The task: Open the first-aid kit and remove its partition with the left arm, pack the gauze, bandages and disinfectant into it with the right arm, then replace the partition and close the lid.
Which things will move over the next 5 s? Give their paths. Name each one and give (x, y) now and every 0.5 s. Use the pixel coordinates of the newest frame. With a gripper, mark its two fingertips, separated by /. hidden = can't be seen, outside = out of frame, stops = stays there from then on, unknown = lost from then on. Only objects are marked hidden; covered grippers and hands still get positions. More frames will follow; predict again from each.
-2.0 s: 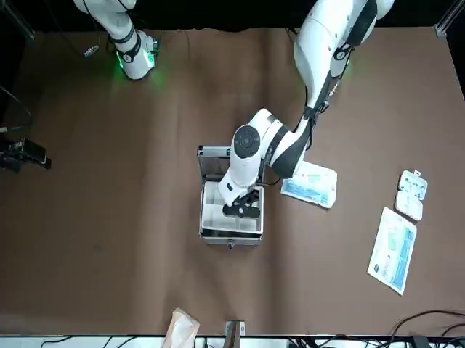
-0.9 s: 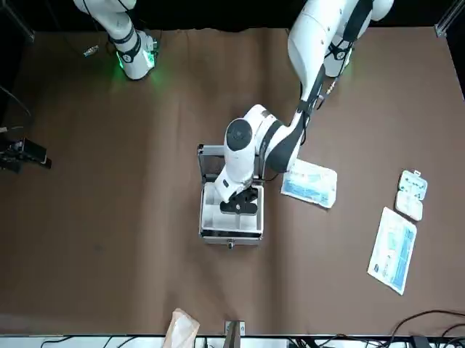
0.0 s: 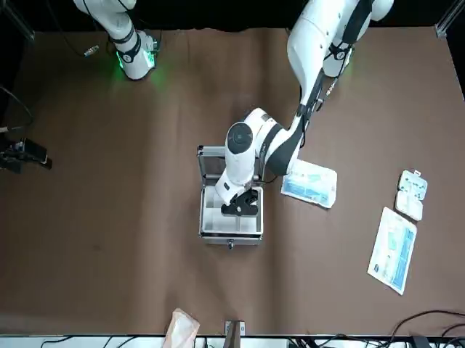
right gripper: (235, 205)/(239, 205) (235, 206)/(239, 206) (235, 207)/(239, 207) (235, 207)/(239, 207) (235, 207)/(239, 207) (235, 207)/(239, 207) (233, 207)/(240, 207) (233, 208)/(242, 208) (235, 205)/(245, 205) (239, 193)/(249, 193) (243, 181)/(252, 182)

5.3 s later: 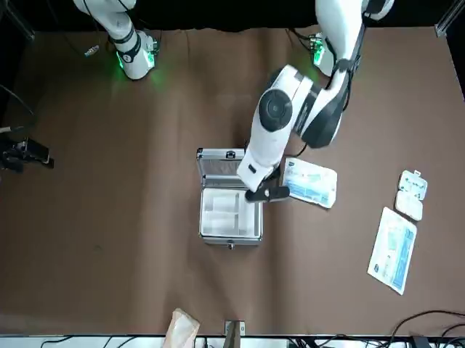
silver first-aid case with hinged lid: (231, 197) (231, 197) (231, 197) (231, 199) (231, 205) (231, 212) stops
left gripper: (52, 168)/(53, 161) (52, 168)/(53, 161) (52, 168)/(53, 161) (53, 168)/(54, 161) (53, 168)/(54, 161) (53, 168)/(54, 161) (53, 168)/(54, 161) (53, 168)/(54, 161) (50, 166)/(51, 159) (45, 162)/(47, 155) (42, 160)/(45, 153)
right gripper: (246, 175)/(254, 175) (248, 145)/(255, 146) (238, 143)/(244, 144) (238, 158)/(244, 158) (241, 166)/(245, 165) (243, 175)/(247, 172) (260, 176)/(262, 171) (301, 172)/(302, 165) (350, 167)/(350, 160) (376, 160)/(376, 153) (383, 154)/(382, 147)

